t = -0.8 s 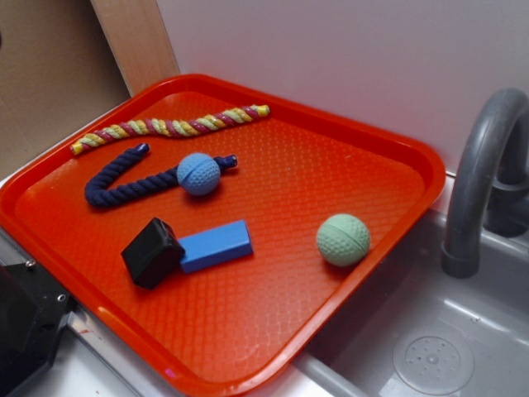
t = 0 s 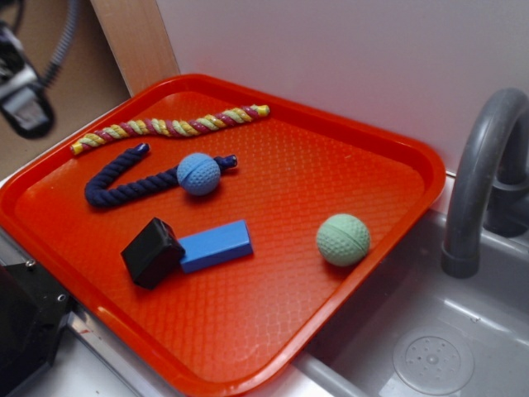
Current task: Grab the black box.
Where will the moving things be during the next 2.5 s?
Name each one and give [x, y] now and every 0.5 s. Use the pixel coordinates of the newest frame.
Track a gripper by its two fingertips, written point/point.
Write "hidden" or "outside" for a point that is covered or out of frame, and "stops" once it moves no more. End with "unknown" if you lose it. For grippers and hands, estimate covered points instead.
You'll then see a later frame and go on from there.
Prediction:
black box: [153, 253] [153, 253] [153, 253] [160, 250] [172, 251] [150, 146]
blue rectangular block: [215, 246] [215, 246] [215, 246] [224, 243] [242, 241] [242, 241]
blue dimpled ball: [198, 174] [198, 174] [198, 174] [196, 177] [183, 191] [188, 193]
robot's right gripper: [34, 92]/[47, 117] [93, 168]/[109, 201] [100, 219]/[118, 262] [150, 250]/[168, 292] [155, 245]/[177, 281] [118, 115]/[146, 133]

